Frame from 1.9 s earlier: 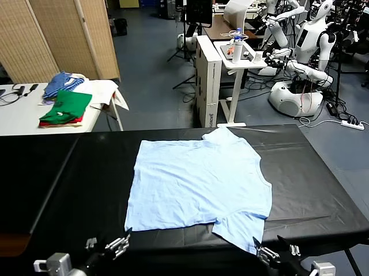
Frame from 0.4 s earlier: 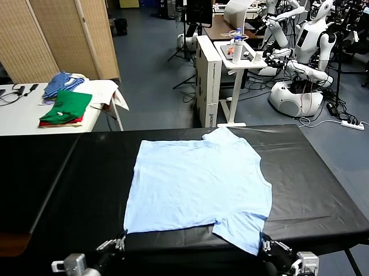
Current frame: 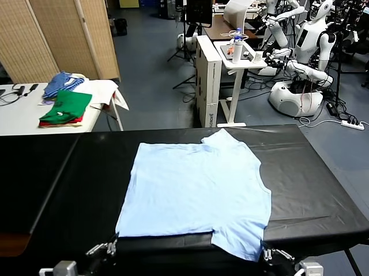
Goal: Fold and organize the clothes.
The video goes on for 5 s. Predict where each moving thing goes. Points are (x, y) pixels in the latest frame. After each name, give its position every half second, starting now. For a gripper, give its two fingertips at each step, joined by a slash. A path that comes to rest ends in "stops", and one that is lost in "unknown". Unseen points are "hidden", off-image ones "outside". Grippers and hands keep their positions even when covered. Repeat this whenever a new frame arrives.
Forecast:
light blue T-shirt: (198, 189) (194, 193) (194, 182) (195, 177) (195, 176) (195, 175) (195, 175) (195, 175) (195, 176) (193, 178) (185, 188)
robot's left gripper: (115, 237)/(118, 237) (115, 223)/(118, 223) (121, 196)/(123, 196) (129, 187)/(131, 187) (131, 183)/(133, 183) (118, 186)/(136, 186) (118, 204)/(141, 204) (121, 206)/(144, 207) (132, 204)/(135, 204) (121, 215)/(124, 215) (112, 227)/(114, 227)
robot's right gripper: (257, 243)/(254, 243) (253, 208)/(251, 208) (252, 186)/(250, 186) (248, 179)/(246, 179) (249, 179)/(247, 180) (262, 189)/(240, 193) (266, 204)/(244, 208) (262, 206)/(246, 209) (256, 206)/(254, 206) (257, 211)/(255, 212) (255, 219)/(249, 221)

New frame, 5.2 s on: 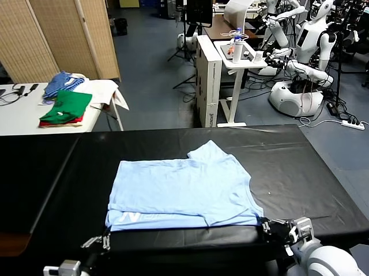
light blue T-shirt: (182, 192) (182, 193) (182, 193) (182, 193) (182, 193) (182, 193) (182, 193) (182, 193) (183, 193) (184, 191) (183, 203)
robot's left gripper: (106, 229)/(117, 229) (96, 219)/(123, 221) (108, 180)/(130, 178) (117, 159)/(137, 157) (113, 160)/(132, 158) (112, 165)/(131, 162) (118, 166)/(130, 164) (125, 165)/(130, 164) (125, 161)/(127, 161) (121, 162)/(123, 162) (119, 177)/(121, 177)
robot's right gripper: (259, 218)/(242, 225) (259, 192)/(237, 200) (254, 157)/(233, 161) (238, 146)/(219, 150) (232, 148)/(214, 152) (228, 147)/(211, 151) (224, 149)/(215, 151) (219, 150)/(218, 150) (221, 139)/(220, 139) (230, 149)/(228, 149) (239, 176)/(237, 176)

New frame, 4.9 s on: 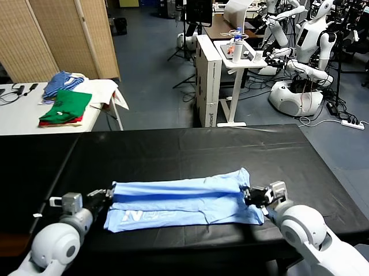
robot's left gripper: (119, 175)/(121, 175) (116, 187)/(119, 187) (116, 196)/(120, 196) (98, 200)/(122, 199) (105, 188)/(127, 185) (108, 191)/(129, 187) (117, 190)/(122, 189) (115, 186)/(117, 186) (108, 189)/(127, 184) (113, 189)/(131, 184) (121, 182)/(123, 181)
robot's right gripper: (237, 169)/(236, 170) (236, 192)/(234, 193) (235, 194)/(233, 195) (249, 181)/(227, 188) (252, 165)/(231, 169) (251, 170)/(232, 172) (242, 169)/(240, 169) stops

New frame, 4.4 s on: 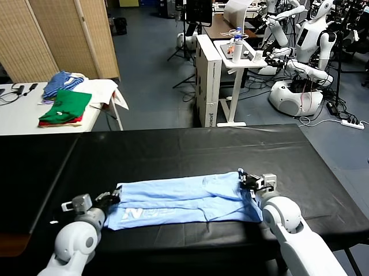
light blue T-shirt: (184, 200) (183, 198) (181, 197) (180, 196) (180, 196) (178, 196) (150, 197) (128, 197) (149, 195) (153, 196) (156, 196)
robot's left gripper: (112, 189)/(132, 184) (121, 184)/(123, 183) (112, 178)/(120, 177) (102, 190)/(123, 185) (106, 199)/(127, 193) (119, 198)/(126, 196) (107, 191)/(110, 191) (61, 185)/(65, 185) (107, 187)/(110, 186) (159, 185)/(161, 185) (174, 185)/(176, 184)
robot's right gripper: (239, 171)/(237, 171) (240, 169)/(238, 169) (241, 167)/(230, 168) (250, 168)/(229, 171) (247, 168)/(226, 172) (246, 168)/(225, 172) (250, 168)/(229, 172) (253, 170)/(232, 173) (263, 174)/(241, 177) (272, 185)/(249, 187) (270, 186)/(247, 187)

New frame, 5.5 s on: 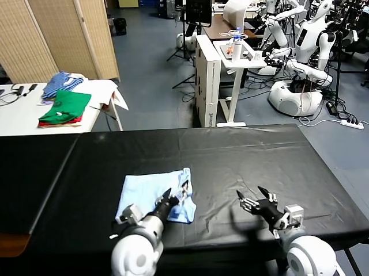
light blue T-shirt: (156, 196) (156, 196) (156, 196) (156, 196) (156, 196) (156, 196) (156, 196) (146, 196) (137, 196) (99, 193) (73, 190)
robot's left gripper: (177, 189)/(189, 186) (154, 177)/(169, 168) (110, 179)/(131, 174) (103, 182)/(125, 178) (99, 180)/(121, 176) (103, 184)/(125, 179) (118, 192)/(134, 183) (123, 194)/(136, 185) (128, 187)/(129, 186) (87, 181)/(90, 180) (40, 165)/(43, 165)
robot's right gripper: (262, 187)/(240, 190) (233, 182)/(213, 189) (193, 177)/(174, 191) (183, 174)/(169, 194) (204, 176)/(190, 195) (225, 177)/(206, 191) (236, 179)/(215, 189) (234, 180)/(213, 190) (235, 180)/(214, 190) (232, 181)/(212, 190) (226, 183)/(206, 193)

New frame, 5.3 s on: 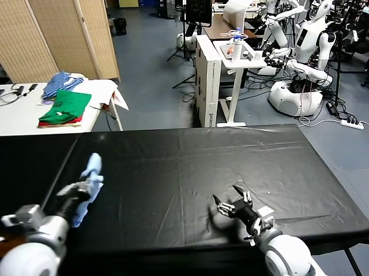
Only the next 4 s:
light blue T-shirt: (86, 191) (116, 194) (134, 199) (134, 199) (147, 198) (160, 197) (168, 196) (173, 195) (173, 195)
robot's left gripper: (71, 171)/(74, 171) (134, 178)/(136, 178) (167, 184)/(177, 182) (137, 179)/(159, 177) (121, 181)/(144, 178) (113, 183)/(135, 179) (109, 184)/(132, 180) (103, 187)/(127, 184) (94, 207)/(120, 204)
robot's right gripper: (229, 185)/(208, 194) (234, 188)/(213, 196) (222, 192)/(202, 199) (195, 194)/(176, 198) (176, 195)/(164, 197) (182, 196)/(181, 196) (212, 185)/(204, 188) (231, 179)/(212, 188) (254, 185)/(230, 194)

